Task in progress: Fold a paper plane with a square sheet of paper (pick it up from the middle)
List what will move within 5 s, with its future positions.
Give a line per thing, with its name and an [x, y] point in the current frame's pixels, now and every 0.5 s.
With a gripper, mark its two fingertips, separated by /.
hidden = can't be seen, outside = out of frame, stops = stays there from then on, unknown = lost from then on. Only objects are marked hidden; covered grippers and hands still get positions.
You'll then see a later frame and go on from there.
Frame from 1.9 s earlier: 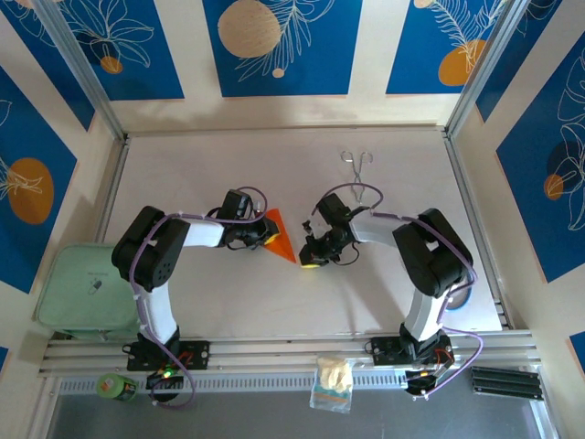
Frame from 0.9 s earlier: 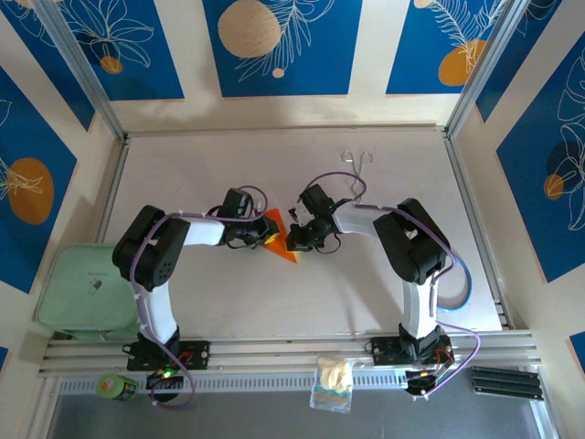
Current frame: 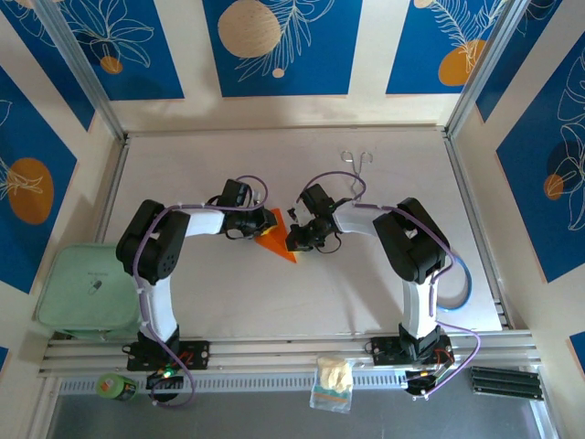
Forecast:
robot's left gripper: [273, 227]/[276, 225] [268, 221]/[271, 220] [247, 207]/[250, 205] [268, 211]/[270, 210] [269, 223]/[270, 223] [269, 223]/[270, 223] [269, 223]/[270, 222] [269, 223]/[270, 223] [270, 223]/[270, 223] [267, 216]/[276, 210] [244, 221]/[260, 207]
robot's right gripper: [289, 251]/[290, 251] [290, 251]/[290, 251] [290, 251]/[290, 251] [290, 251]/[290, 251] [290, 250]/[290, 250] [277, 238]/[277, 238] [276, 239]/[276, 239] [285, 248]/[285, 249] [298, 264]/[298, 264] [295, 240]/[298, 241] [285, 224]/[291, 226]

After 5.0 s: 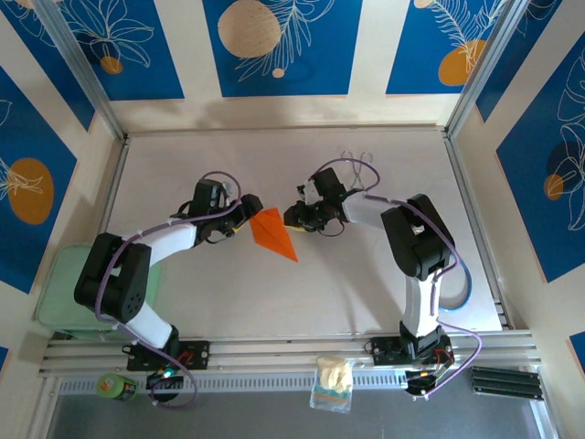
orange folded paper: [272, 233] [272, 233] [272, 233] [271, 232] [271, 219] [271, 205] [271, 199] [270, 201] [259, 207] [236, 208] [246, 211]
robot's left gripper: [244, 221]/[260, 207] [242, 225]/[261, 209] [241, 226]/[260, 209] [242, 226]/[261, 210] [259, 214]/[271, 202] [272, 199]/[275, 193] [273, 195]/[275, 191] [274, 194]/[274, 193] [261, 200]/[262, 200] [242, 202]/[243, 202] [257, 213]/[257, 213]
robot's right gripper: [285, 224]/[291, 226] [280, 226]/[284, 227] [279, 224]/[281, 224] [279, 224]/[280, 224] [280, 198]/[280, 198] [280, 190]/[280, 190] [281, 189]/[281, 190] [282, 189]/[285, 193] [315, 181]/[324, 186] [330, 192]/[342, 197] [343, 195]/[355, 201]

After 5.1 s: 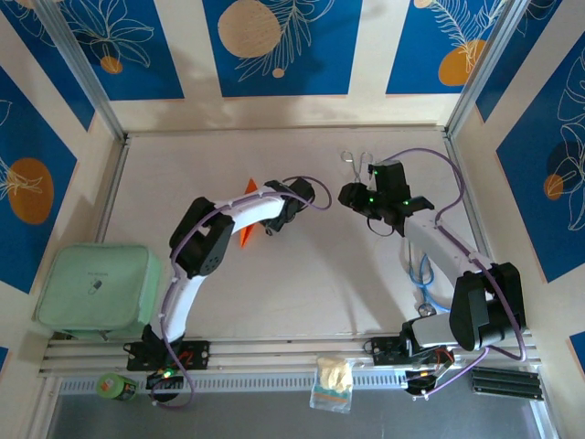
orange folded paper: [250, 212] [255, 219] [258, 219] [259, 220] [260, 220] [266, 224] [276, 229] [286, 234] [289, 235] stops
robot's left gripper: [258, 215]/[259, 216] [260, 219]/[265, 223] [265, 222]/[274, 226] [285, 225]/[301, 228] [250, 225]/[266, 221] [253, 226]/[267, 223] [280, 241]/[289, 239] [278, 238]/[287, 237] [273, 244]/[278, 243] stops
robot's right gripper: [344, 196]/[357, 201] [346, 200]/[358, 206] [350, 199]/[362, 205] [350, 199]/[362, 206] [332, 203]/[345, 210] [325, 205]/[338, 212] [309, 214]/[317, 217] [298, 222]/[303, 225] [298, 221]/[304, 224] [309, 231]/[319, 240] [303, 239]/[310, 247]

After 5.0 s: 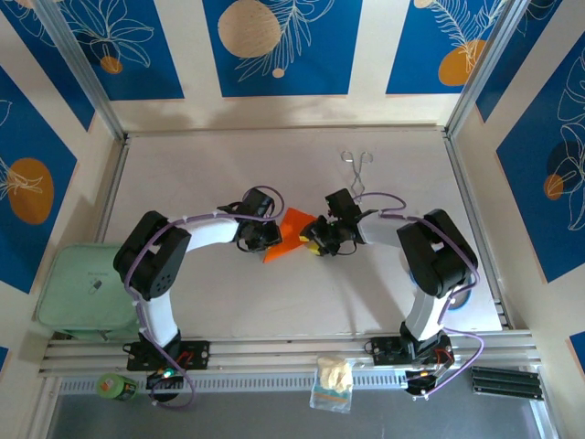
robot's left gripper: [275, 244]/[279, 242] [275, 244]/[279, 242] [275, 244]/[279, 242] [272, 241]/[280, 237] [258, 238]/[280, 233] [248, 236]/[277, 242] [263, 229]/[286, 245] [278, 243]/[290, 258] [282, 243]/[288, 252] [284, 246]/[287, 250] [285, 247]/[287, 250]
robot's right gripper: [303, 239]/[310, 247] [301, 236]/[305, 241] [298, 234]/[301, 238] [301, 237]/[301, 237] [304, 234]/[304, 234] [303, 230]/[303, 230] [302, 228]/[302, 228] [303, 229]/[304, 229] [303, 229]/[303, 229] [303, 229]/[304, 231] [300, 229]/[305, 235]

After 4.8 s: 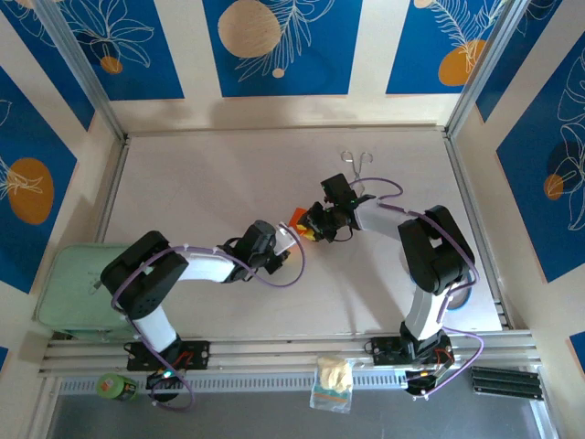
robot's right gripper: [300, 228]/[306, 233] [299, 230]/[307, 237] [313, 215]/[324, 225] [323, 223]/[335, 232] [313, 233]/[324, 238] [305, 231]/[316, 235] stops

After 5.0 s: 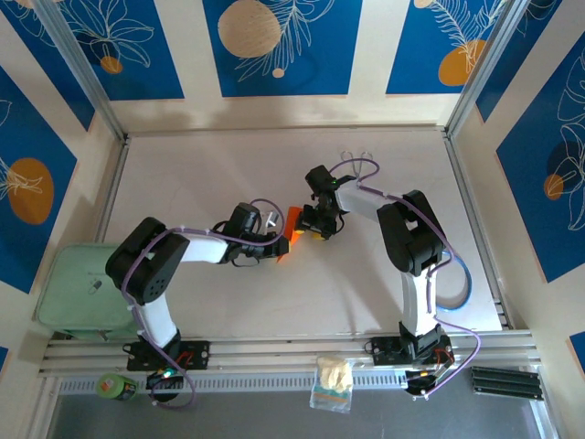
orange folded paper: [291, 230] [290, 230] [289, 228] [289, 227] [290, 226] [291, 226] [298, 223] [301, 225] [301, 226] [306, 230] [310, 233]
robot's left gripper: [284, 249]/[290, 248] [283, 248]/[289, 248] [283, 246]/[289, 247] [283, 246]/[289, 247] [284, 246]/[289, 246] [283, 246]/[289, 246] [287, 236]/[297, 242] [291, 237]/[299, 245] [294, 238]/[299, 243] [296, 240]/[297, 242] [297, 247]/[297, 247]
robot's right gripper: [301, 234]/[315, 238] [301, 234]/[315, 238] [301, 234]/[315, 238] [298, 233]/[311, 237] [292, 231]/[304, 236] [301, 232]/[302, 232] [306, 222]/[306, 222] [309, 226]/[309, 226] [308, 227]/[308, 227] [305, 226]/[317, 236] [317, 213]/[332, 225]

